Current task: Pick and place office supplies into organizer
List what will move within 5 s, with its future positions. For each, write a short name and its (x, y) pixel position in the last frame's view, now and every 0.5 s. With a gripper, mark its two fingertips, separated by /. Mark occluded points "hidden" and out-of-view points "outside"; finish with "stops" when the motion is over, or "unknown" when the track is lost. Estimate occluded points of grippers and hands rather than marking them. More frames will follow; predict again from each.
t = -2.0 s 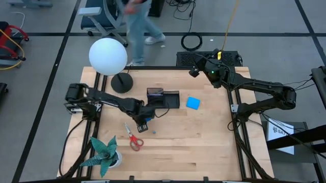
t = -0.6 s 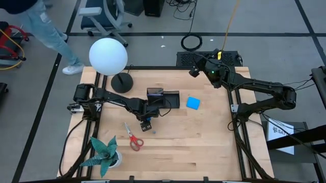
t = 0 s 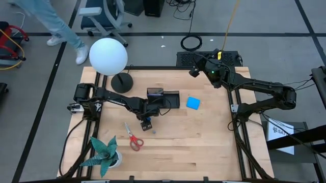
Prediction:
robot's left gripper: (144, 115)/(147, 122) (144, 114)/(147, 121) (146, 115)/(147, 119) (147, 117)/(147, 119) (147, 117)/(147, 119) (149, 118)/(149, 119) (152, 108)/(153, 110) (152, 98)/(152, 99) (153, 98)/(154, 100) (153, 97)/(154, 102) (154, 104)/(155, 111)

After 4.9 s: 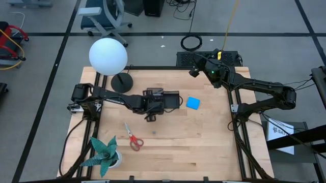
robot's left gripper: (153, 100)/(154, 107) (154, 124)/(152, 130) (154, 128)/(150, 133) (155, 128)/(150, 130) (157, 128)/(152, 129) (156, 129)/(151, 130) (157, 132)/(152, 133) (156, 132)/(152, 133) (154, 133)/(149, 134) (151, 134)/(147, 135) (151, 135)/(147, 136)

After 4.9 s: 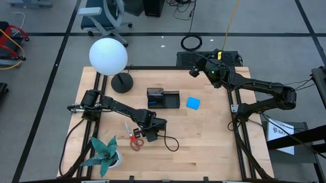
robot's left gripper: (151, 135)/(147, 136) (150, 135)/(149, 136) (152, 134)/(151, 134) (159, 124)/(158, 125) (159, 113)/(158, 114) (158, 103)/(157, 104) (157, 98)/(156, 99) (158, 97)/(155, 101) (159, 105)/(155, 109) (153, 114)/(150, 118) (149, 127)/(146, 131)

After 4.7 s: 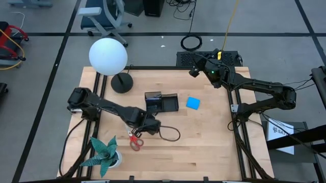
red-handled scissors: (133, 138) (133, 138) (133, 138) (133, 138) (133, 138) (133, 138) (135, 137) (143, 133) (151, 124) (155, 107) (152, 102)
robot's left gripper: (151, 119)/(148, 123) (146, 131)/(144, 135) (143, 134)/(140, 139) (141, 138)/(139, 142) (142, 136)/(140, 141) (142, 138)/(142, 138) (144, 138)/(144, 138) (152, 131)/(152, 131) (158, 120)/(158, 120) (158, 101)/(158, 101) (150, 84)/(150, 84)

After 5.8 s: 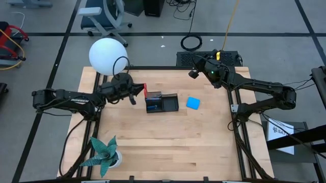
red-handled scissors: (146, 93) (146, 93) (146, 93) (146, 93) (146, 94) (147, 94) (148, 94) (149, 94) (153, 94) (156, 94) (158, 94)

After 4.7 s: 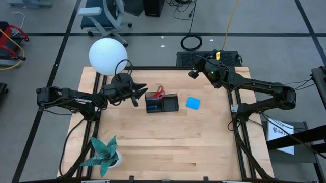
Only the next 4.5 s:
robot's left gripper: (147, 85)/(148, 88) (149, 81)/(149, 85) (153, 74)/(154, 78) stops
robot's right gripper: (196, 55)/(198, 53) (196, 55)/(198, 53) (195, 56)/(197, 53) (188, 71)/(190, 69) (193, 90)/(194, 87) (196, 97)/(196, 94) (199, 106)/(196, 99) (200, 103)/(197, 97) (198, 104)/(196, 98) (196, 105)/(194, 100)

